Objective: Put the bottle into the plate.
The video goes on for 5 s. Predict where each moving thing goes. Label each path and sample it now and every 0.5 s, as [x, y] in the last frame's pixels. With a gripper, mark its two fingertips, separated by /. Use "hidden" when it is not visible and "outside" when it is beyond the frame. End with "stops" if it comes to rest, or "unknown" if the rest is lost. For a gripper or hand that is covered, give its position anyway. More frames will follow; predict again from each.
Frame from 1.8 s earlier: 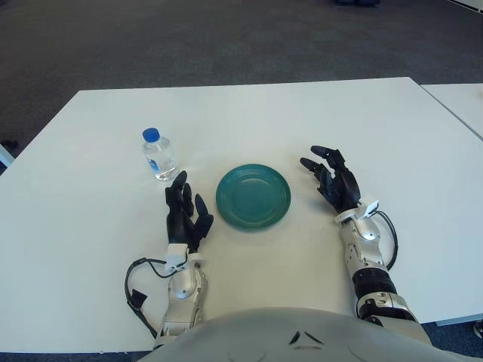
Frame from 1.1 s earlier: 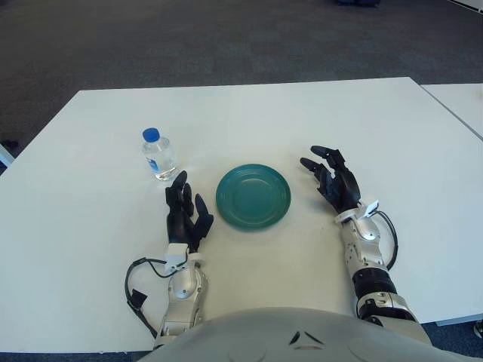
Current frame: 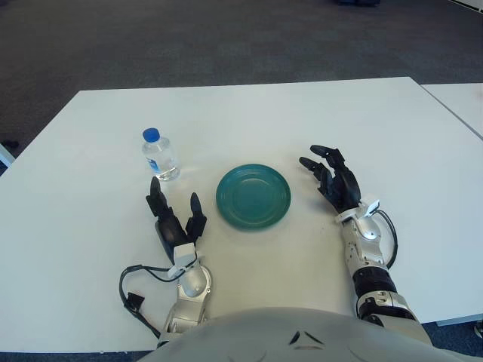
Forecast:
clear water bottle with blue cap: [160, 156] [162, 155] [162, 155] [162, 155] [162, 155] [163, 154] [167, 150] [174, 146] [182, 146] [187, 147] [195, 148]
left gripper: [194, 193]/[155, 177] [190, 185]/[135, 179] [187, 173]/[130, 175] [183, 164]/[131, 169] [181, 155]/[134, 162] [184, 149]/[137, 155] [186, 145]/[146, 149] [187, 143]/[159, 143] [190, 146]/[170, 142] [193, 148]/[174, 142] [202, 151]/[184, 143]

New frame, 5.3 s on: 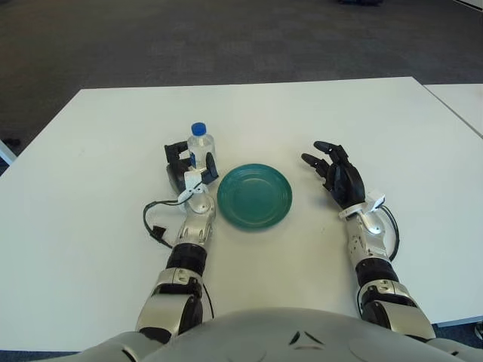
clear water bottle with blue cap: [202, 149] [213, 149] [223, 153] [229, 158] [241, 163] [254, 171] [270, 179] [285, 182] [291, 179] stops
teal plate: [255, 196] [255, 196] [255, 196] [255, 196] [255, 196] [255, 196] [255, 195] [256, 194] [249, 192] [242, 191] [237, 190]
left gripper: [209, 153]/[192, 143] [220, 156]/[205, 141] [229, 159]/[214, 141] [235, 163]/[221, 144] [247, 169]/[234, 148] [260, 177]/[249, 154] [269, 183]/[256, 157] [273, 181]/[248, 149] [269, 177]/[234, 144] [264, 173]/[225, 139] [257, 169]/[217, 136]

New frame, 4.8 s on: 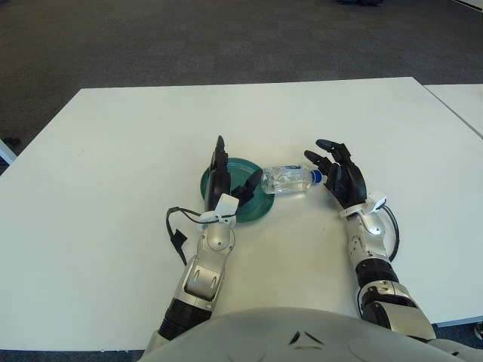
clear water bottle with blue cap: [290, 179] [290, 179] [290, 179] [290, 180] [292, 183] [298, 190] [305, 196] [309, 199] [311, 201] stops
left gripper: [261, 170]/[220, 136] [251, 168]/[211, 137] [243, 167]/[203, 138] [250, 171]/[215, 138] [230, 170]/[206, 144] [217, 169]/[200, 146] [214, 168]/[201, 146] [211, 168]/[200, 146] [209, 167]/[199, 146] stops
right gripper: [304, 152]/[316, 141] [304, 152]/[316, 142] [304, 152]/[315, 142] [303, 152]/[315, 141] [312, 153]/[322, 143] [315, 165]/[323, 138] [313, 179]/[317, 134] [311, 183]/[307, 136] [314, 191]/[301, 142] [328, 203]/[303, 153] [343, 203]/[314, 152]

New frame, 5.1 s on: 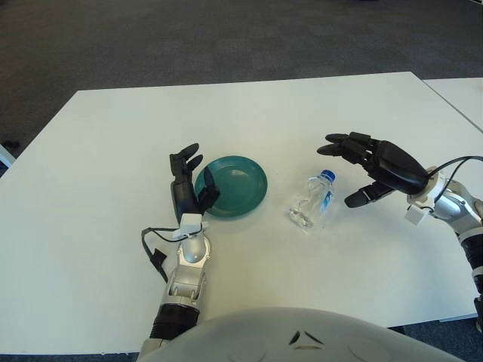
clear water bottle with blue cap: [312, 201] [311, 201] [311, 201] [312, 201] [311, 201] [311, 201] [310, 202] [308, 204] [300, 204] [297, 210] [297, 211]
left gripper: [206, 167]/[198, 144] [206, 167]/[198, 143] [212, 167]/[203, 142] [217, 167]/[208, 141] [221, 165]/[211, 139] [220, 164]/[210, 137] [220, 165]/[210, 138] [220, 165]/[210, 139] [218, 164]/[208, 139] [211, 162]/[202, 145] [205, 164]/[201, 154]
right gripper: [346, 202]/[317, 151] [355, 208]/[318, 158] [348, 212]/[307, 164] [342, 216]/[296, 170] [336, 219]/[289, 176] [333, 224]/[285, 183] [327, 233]/[282, 193] [321, 236]/[279, 193] [308, 235]/[278, 187] [304, 233]/[286, 197] [306, 226]/[295, 202]

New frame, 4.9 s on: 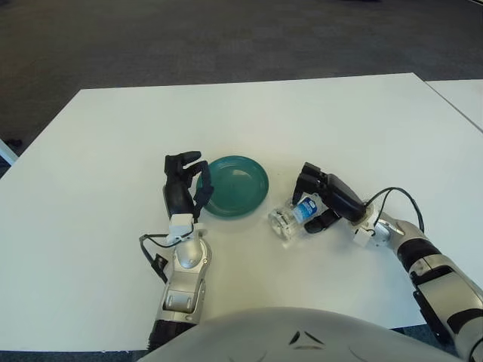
clear water bottle with blue cap: [298, 213] [290, 203] [287, 198] stops
left gripper: [205, 164]/[201, 154] [206, 165]/[202, 155] [207, 165]/[202, 156] [208, 164]/[202, 155] [208, 163]/[202, 156] [207, 163]/[202, 156] [207, 162]/[200, 154] [209, 162]/[197, 147] [211, 161]/[194, 142] stops
right gripper: [306, 228]/[294, 203] [305, 220]/[300, 200] [304, 213]/[302, 194] [302, 205]/[301, 187] [323, 194]/[310, 169] [336, 191]/[310, 159] [337, 198]/[298, 162] [336, 203]/[287, 169] [335, 209]/[277, 174] [334, 202]/[275, 168] [331, 198]/[274, 165]

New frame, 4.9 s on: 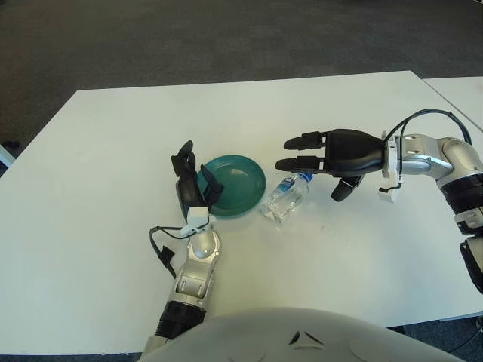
clear water bottle with blue cap: [286, 198] [287, 198] [287, 198] [285, 197] [283, 196] [280, 195] [275, 191] [273, 202] [272, 203] [272, 202] [270, 192]
teal plate: [230, 186] [230, 186] [230, 186] [230, 186] [229, 186] [229, 186] [225, 180] [242, 170] [244, 167] stops
left gripper: [202, 165]/[191, 141] [203, 165]/[192, 140] [208, 162]/[198, 137] [209, 163]/[197, 136] [210, 162]/[198, 134] [211, 161]/[198, 133] [211, 163]/[197, 134] [208, 164]/[193, 134] [207, 164]/[192, 134] stops
right gripper: [333, 198]/[275, 165] [324, 198]/[268, 167] [310, 204]/[256, 176] [305, 210]/[251, 181] [296, 213]/[245, 183] [287, 215]/[239, 184] [279, 213]/[243, 183] [278, 225]/[253, 198] [275, 225]/[252, 196] [276, 225]/[254, 195] [276, 213]/[254, 183]

